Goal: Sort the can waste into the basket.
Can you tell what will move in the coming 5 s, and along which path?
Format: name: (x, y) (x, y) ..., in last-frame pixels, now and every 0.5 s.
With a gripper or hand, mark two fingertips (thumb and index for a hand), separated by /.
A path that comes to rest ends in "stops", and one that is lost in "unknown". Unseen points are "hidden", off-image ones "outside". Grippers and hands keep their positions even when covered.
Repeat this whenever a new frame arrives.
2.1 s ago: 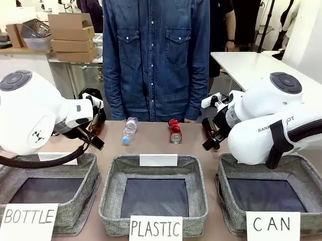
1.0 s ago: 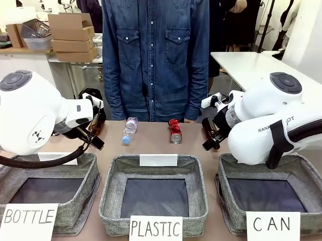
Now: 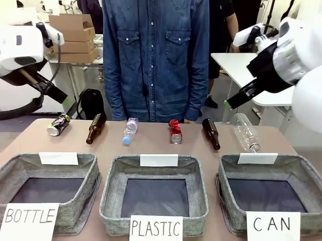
brown glass bottle: (211, 133) (211, 133) (211, 133) (211, 133) (211, 133) (207, 127) (184, 90) (159, 44) (152, 43) (125, 56) (62, 165)
hand on the left: outside outside outside outside outside outside outside outside (145, 36)/(148, 60) (132, 50)/(134, 70) (72, 160)/(53, 173)
hand on the right: outside outside outside outside (181, 110)/(185, 115) (193, 120)/(206, 125) (175, 80)/(186, 90) (150, 46)/(164, 50) (151, 53)/(159, 55) (175, 77)/(164, 81) (185, 114)/(186, 116)
robot's left gripper: (64, 101)/(42, 84) (67, 112)/(49, 99) (25, 93)/(22, 102) (13, 88)/(7, 101) (13, 88)/(9, 101) (10, 103)/outside (6, 107)/outside (17, 105)/outside (10, 89)/(7, 90) outside outside
robot's right gripper: (247, 90)/(226, 104) (229, 101)/(211, 107) (254, 93)/(251, 70) (264, 96)/(262, 70) (266, 94)/(265, 67) stops

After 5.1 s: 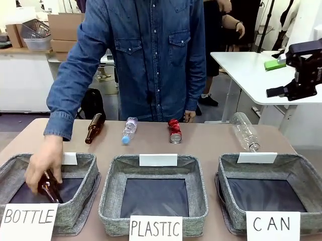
black printed can: hidden (58, 125) (58, 125) (58, 125) (58, 125) (58, 125) (57, 124) (56, 123) (55, 121) (34, 105) (7, 86)
brown glass bottle: (49, 187) (44, 188) (36, 190) (33, 191) stops
large clear plastic bottle: (246, 132) (246, 132) (246, 132) (246, 132) (246, 132) (246, 132) (246, 132) (206, 107) (160, 58) (145, 70) (137, 98)
hand on the left: (60, 182)/(36, 193) (85, 117)/(67, 128) outside outside outside outside outside outside outside outside outside
hand on the right: (187, 121)/(190, 123) (185, 123)/(189, 126) (178, 122)/(182, 126) (175, 121)/(180, 125) (178, 121)/(182, 125) (201, 117)/(212, 117) (227, 121)/(245, 118) (196, 94)/(208, 105) (171, 53)/(152, 65) (158, 62)/(145, 83) (147, 84)/(151, 117)
robot's left gripper: outside outside outside (37, 126)/(27, 118) (58, 123)/(47, 117) (63, 125)/(51, 120) (59, 129)/(55, 127) (57, 127)/(56, 127) (58, 126)/(53, 124) (42, 97)/(37, 98) outside

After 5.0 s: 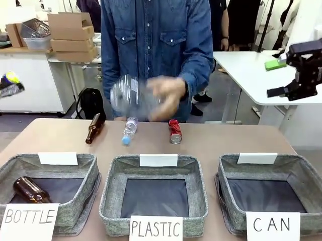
black printed can: (7, 86) (2, 100) (51, 103) (100, 105) (174, 114) (257, 136) (284, 157) (285, 168) (273, 185) (260, 202) (260, 202)
large clear plastic bottle: (137, 98) (142, 192) (146, 193) (150, 194) stops
small plastic bottle with blue cap: (130, 131) (130, 131) (130, 131) (130, 131) (130, 131) (130, 131) (130, 131) (133, 116) (141, 78) (149, 41) (140, 89)
hand on the left: outside outside outside outside outside outside outside (133, 96)/(131, 103) (146, 69)/(141, 78) (160, 43)/(151, 53) (152, 88)/(142, 100)
hand on the right: (147, 84)/(151, 117) (138, 177)/(157, 195) (155, 156)/(167, 167) (171, 134)/(177, 139) (180, 121)/(183, 123) (180, 122)/(183, 124) outside outside outside outside outside
robot's left gripper: outside outside outside (62, 109)/(62, 102) (178, 132)/(175, 120) (265, 144)/(263, 133) (284, 172)/(280, 162) (292, 179)/(283, 152) (288, 175)/(279, 150) (279, 181)/(270, 153) (190, 149)/(184, 122)
robot's right gripper: (267, 94)/(265, 67) (267, 94)/(265, 68) (267, 94)/(265, 68) (297, 69)/(301, 37) outside outside outside outside outside outside outside

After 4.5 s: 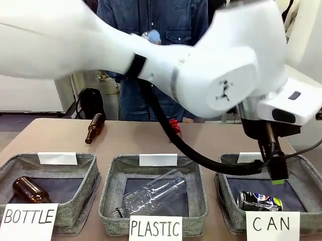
brown glass bottle: (96, 128) (96, 128) (96, 128) (96, 128) (96, 128) (96, 128) (96, 128) (96, 128) (96, 128) (97, 126) (102, 115)
large clear plastic bottle: (152, 195) (152, 195) (152, 195) (153, 194) (159, 192) stops
small plastic bottle with blue cap: (149, 41) (140, 89) (131, 137) (124, 179) (124, 197) stops
hand on the left: (160, 43)/(151, 53) (152, 88)/(142, 100) (143, 133)/(134, 148) (138, 167)/(128, 183) (143, 158)/(133, 169) (134, 96)/(133, 101) outside outside outside (106, 118)/(92, 122) (111, 110)/(94, 118)
hand on the right: outside outside outside (188, 120)/(192, 122) (188, 120)/(192, 123) (182, 123)/(187, 126) (175, 120)/(180, 123) (176, 121)/(180, 124) (181, 123)/(185, 127) outside outside
robot's left gripper: (279, 181)/(270, 153) (190, 149)/(184, 122) (40, 114)/(48, 109) outside outside outside stops
robot's right gripper: outside outside outside (230, 53)/(227, 16) (224, 54)/(219, 18) (224, 54)/(220, 18) (224, 54)/(220, 18) (230, 72)/(214, 53) (258, 75)/(234, 76) (246, 80)/(224, 82) (207, 98)/(186, 97)

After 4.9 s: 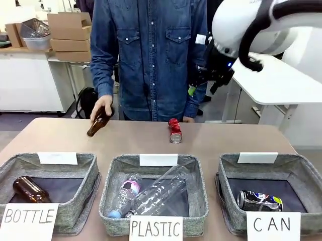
brown glass bottle: (101, 120) (108, 94) (115, 68) (105, 86) (68, 170) (59, 184) (56, 184) stops
hand on the left: (109, 114)/(92, 124) (118, 91)/(102, 98) (127, 67)/(111, 72) (116, 86)/(102, 91) (75, 172)/(62, 177) (66, 157)/(53, 161) (117, 99)/(114, 104) outside outside outside outside
robot's right gripper: (212, 94)/(191, 93) (199, 115)/(180, 113) (242, 94)/(223, 86) (241, 103)/(223, 94) (223, 103)/(204, 96) (193, 116)/(174, 120) (185, 126)/(168, 133) (184, 132)/(166, 137) (181, 135)/(166, 138) (179, 137)/(175, 138) (181, 137)/(171, 138)

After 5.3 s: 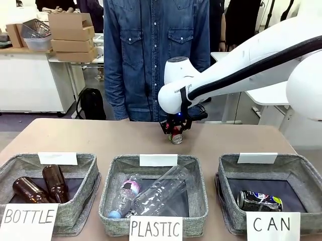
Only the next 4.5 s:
crushed red can: (176, 132) (186, 109) (257, 105) (284, 141) (284, 169) (279, 190) (281, 191) stops
robot's right gripper: (180, 136)/(170, 138) (195, 114)/(185, 115) (268, 111)/(259, 114) (302, 151)/(297, 157) (302, 157)/(295, 165) (302, 155)/(294, 165) (303, 152)/(293, 165) (285, 140)/(274, 141) (250, 95)/(252, 70) (248, 89)/(253, 61)

